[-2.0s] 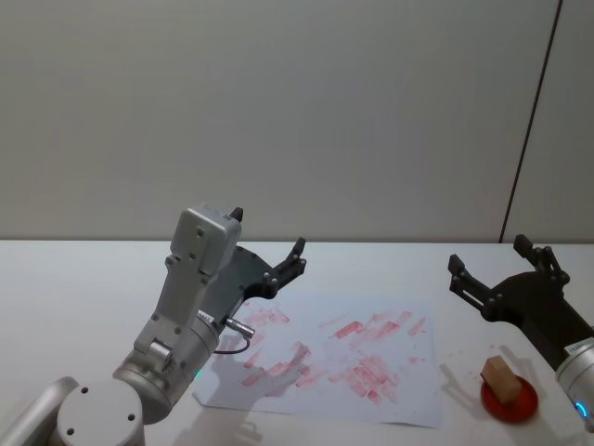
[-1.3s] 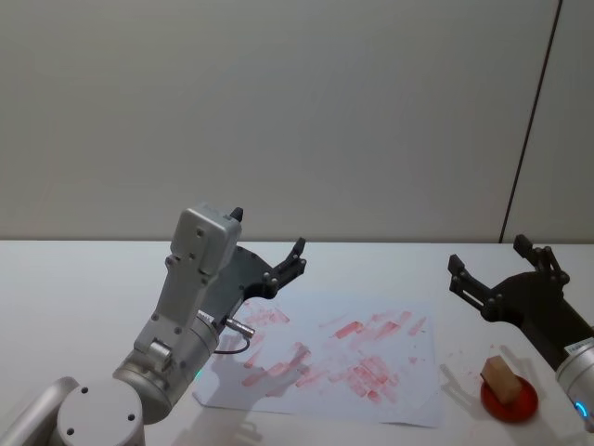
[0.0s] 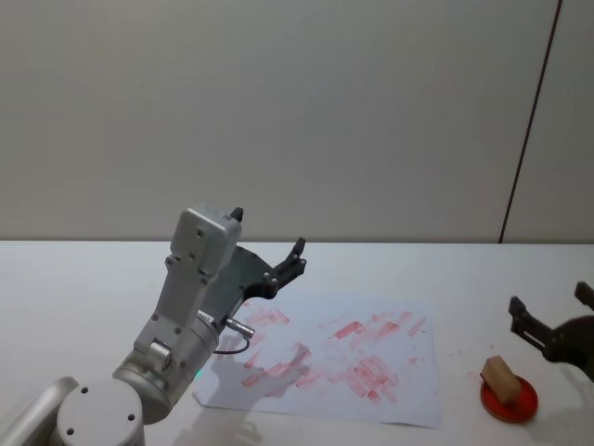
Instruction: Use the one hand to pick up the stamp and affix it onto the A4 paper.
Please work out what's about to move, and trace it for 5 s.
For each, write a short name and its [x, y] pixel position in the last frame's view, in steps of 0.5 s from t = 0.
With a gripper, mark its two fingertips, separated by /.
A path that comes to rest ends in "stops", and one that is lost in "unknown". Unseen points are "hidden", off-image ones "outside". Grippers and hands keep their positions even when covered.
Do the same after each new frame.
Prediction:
wooden stamp: [501, 380] [501, 380] [501, 380] [501, 380] [501, 380] [501, 380] [501, 380] [498, 380] [496, 376] [502, 358] [482, 348]
robot's right gripper: [516, 304]/[579, 289] [516, 344]/[577, 326] [507, 374]/[566, 352] [493, 384]/[550, 359] [478, 387]/[532, 361] [468, 391]/[522, 365] [467, 387]/[513, 364] [477, 380]/[499, 369] [483, 377]/[495, 371] [490, 352]/[502, 347] [479, 345]/[492, 339]

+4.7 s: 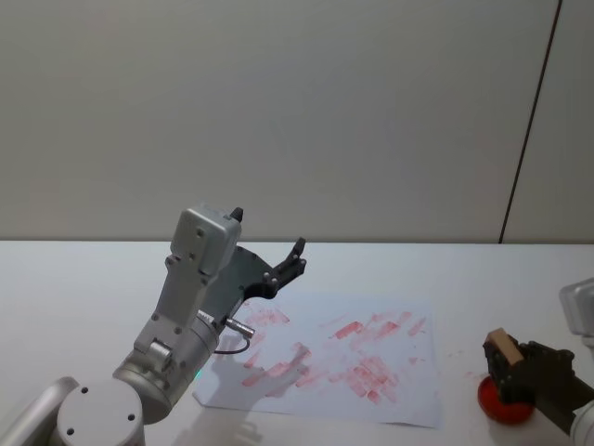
wooden stamp: [504, 350] [467, 346] [432, 346] [399, 353] [382, 366] [379, 376] [376, 360] [404, 319] [466, 326] [503, 348] [510, 363]
robot's right gripper: [491, 347]/[504, 342] [460, 343]/[473, 338] [414, 342]/[425, 335] [380, 352]/[391, 344] [371, 366]/[382, 359] [369, 380]/[380, 373] [363, 374]/[373, 367] [389, 314]/[401, 308] [455, 322]/[468, 317] [493, 348]/[506, 343] [501, 367]/[514, 362]

